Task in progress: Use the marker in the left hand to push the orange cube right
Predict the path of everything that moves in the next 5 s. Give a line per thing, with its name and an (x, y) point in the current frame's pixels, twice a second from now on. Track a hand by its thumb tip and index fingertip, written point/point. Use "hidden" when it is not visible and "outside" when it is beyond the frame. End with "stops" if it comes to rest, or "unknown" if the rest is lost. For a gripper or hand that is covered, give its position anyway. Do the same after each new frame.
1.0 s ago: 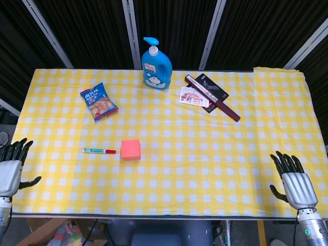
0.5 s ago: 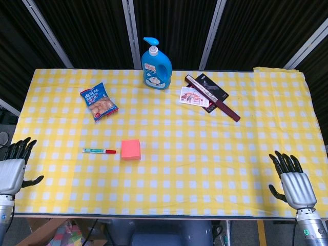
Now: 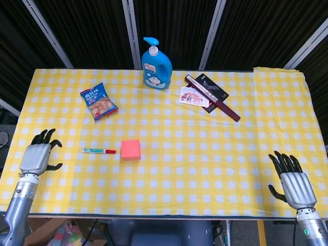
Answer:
marker with red cap: (99, 151) (99, 151) (99, 151) (101, 152) (105, 152) (113, 152) (124, 153) (127, 154) (135, 154) (148, 154) (145, 153)
orange cube: (131, 150) (131, 150) (131, 150) (131, 150) (132, 150) (138, 150) (149, 151) (153, 151) (160, 150) (170, 149) (173, 148)
left robot hand: (62, 164)/(61, 146) (84, 155)/(84, 144) (94, 154)/(95, 147) (98, 154)/(98, 149) (102, 155)/(103, 150) (111, 155)/(112, 149) (121, 155)/(122, 150) (123, 156)/(124, 151) (131, 156)/(132, 151) (144, 156)/(145, 151) (141, 155)/(142, 150)

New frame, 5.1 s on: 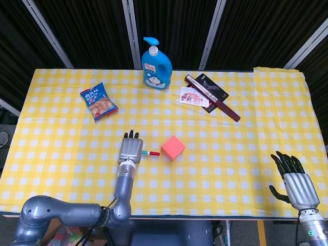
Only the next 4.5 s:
marker with red cap: (143, 152) (146, 151) (153, 147) (162, 145) (164, 145) (152, 141) (122, 138) (97, 144) (93, 145) (95, 146)
orange cube: (173, 148) (173, 148) (180, 146) (188, 145) (192, 146) stops
left robot hand: (140, 154)/(141, 149) (142, 153)/(143, 149) (149, 149)/(150, 144) (159, 147)/(159, 142) (161, 147)/(162, 142) (149, 143)/(150, 138) (120, 141)/(120, 136) (93, 146)/(94, 141) (91, 149)/(92, 140) (89, 153)/(88, 128)

